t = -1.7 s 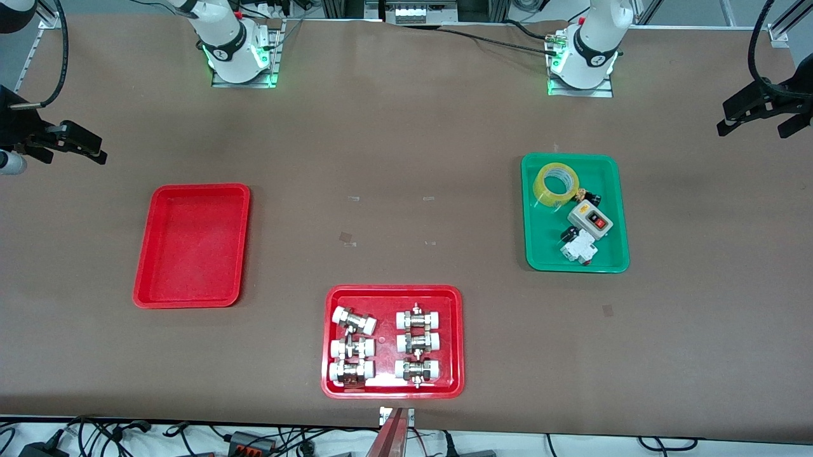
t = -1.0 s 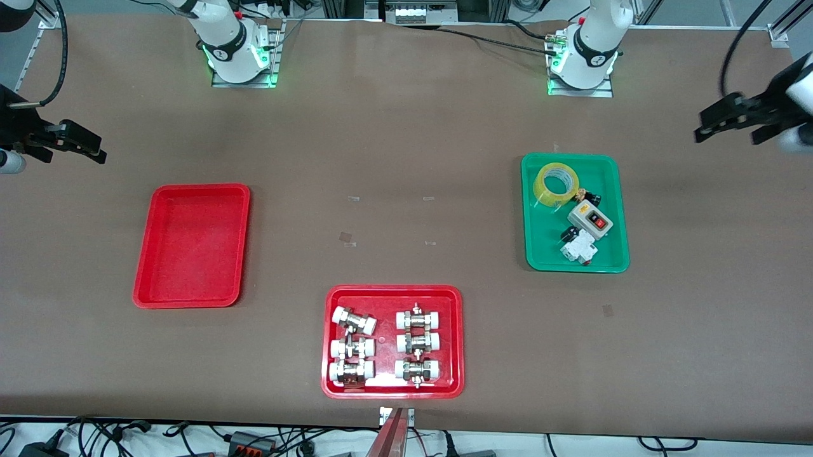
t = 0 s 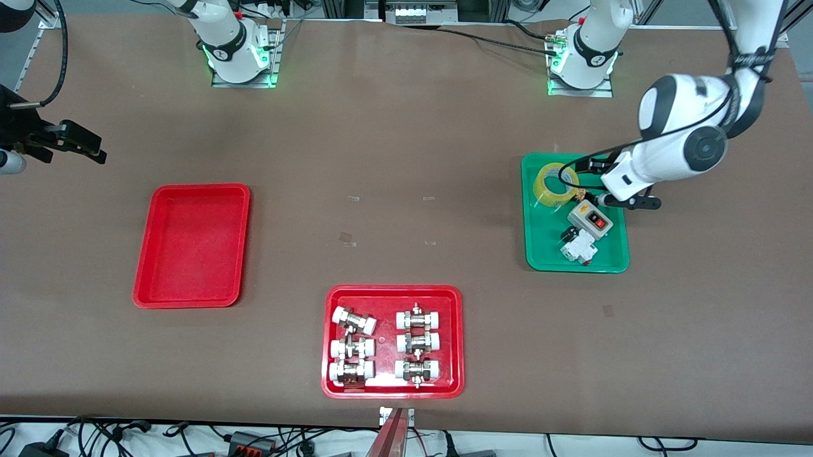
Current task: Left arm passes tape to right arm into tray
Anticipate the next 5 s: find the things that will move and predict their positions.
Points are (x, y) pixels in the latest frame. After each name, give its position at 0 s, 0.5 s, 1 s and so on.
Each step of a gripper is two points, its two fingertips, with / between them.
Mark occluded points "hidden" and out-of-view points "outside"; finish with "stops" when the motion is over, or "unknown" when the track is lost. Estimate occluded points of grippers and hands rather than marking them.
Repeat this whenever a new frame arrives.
yellow tape roll: (555, 184) (555, 183) (555, 181) (538, 177) (497, 168) (456, 160) (417, 158) (379, 158) (366, 160) stops
robot's left gripper: (579, 170)/(613, 172) (563, 178)/(592, 180) (567, 178)/(578, 178) (572, 177)/(579, 177) (565, 173)/(573, 174) (488, 156)/(496, 156) (403, 145)/(410, 145) (384, 148)/(391, 148) stops
robot's right gripper: (52, 158)/(101, 159) (52, 158)/(101, 159) (51, 158)/(101, 159) (52, 158)/(101, 159) (52, 158)/(101, 159) (55, 161)/(105, 162) (83, 171)/(129, 170) (170, 178)/(202, 169) (244, 160)/(269, 138) (307, 160)/(334, 132) (334, 166)/(362, 139)

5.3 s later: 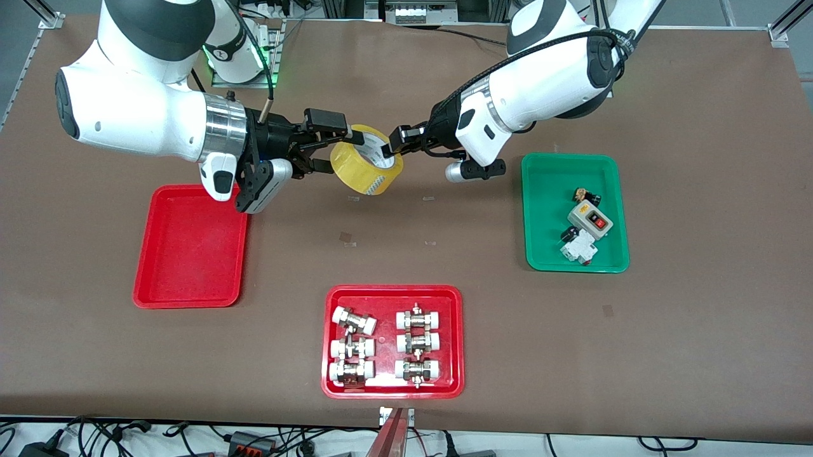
yellow tape roll: (366, 160) (368, 161) (369, 162) (370, 163) (365, 169) (321, 202) (278, 235) (228, 257) (195, 239) stops
robot's left gripper: (384, 153)/(391, 153) (384, 154)/(392, 153) (385, 155)/(392, 154) (386, 156)/(394, 155) (382, 151)/(407, 149) (465, 149)/(503, 144) (530, 165)/(572, 157) (591, 168)/(636, 164) (647, 151)/(696, 151) (697, 139)/(749, 141) (711, 132)/(764, 133)
robot's right gripper: (334, 167)/(362, 140) (337, 168)/(364, 141) (342, 168)/(365, 146) (348, 169)/(364, 153) (349, 171)/(364, 155) (333, 191)/(348, 178) (270, 236)/(285, 230) (208, 256)/(220, 258) (177, 238)/(184, 238) (179, 237)/(184, 236) (187, 240)/(190, 238)

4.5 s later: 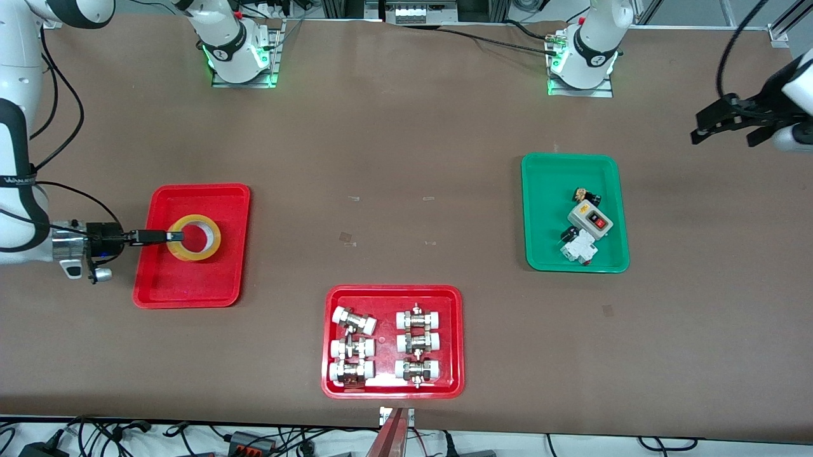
yellow tape roll: (193, 237) (193, 240) (192, 242) (191, 245) (190, 248) stops
robot's left gripper: (694, 139)/(746, 142) (711, 132)/(764, 134) (709, 122)/(768, 121) (717, 124)/(775, 122) (724, 126)/(781, 123) stops
robot's right gripper: (177, 237)/(182, 236) (187, 239)/(190, 238) (179, 242)/(185, 240) (170, 243)/(182, 239) (154, 252)/(176, 242) (143, 256)/(170, 243) (117, 233)/(156, 229) (50, 204)/(101, 205) (41, 224)/(93, 226) (43, 196)/(94, 198) (60, 175)/(109, 177)

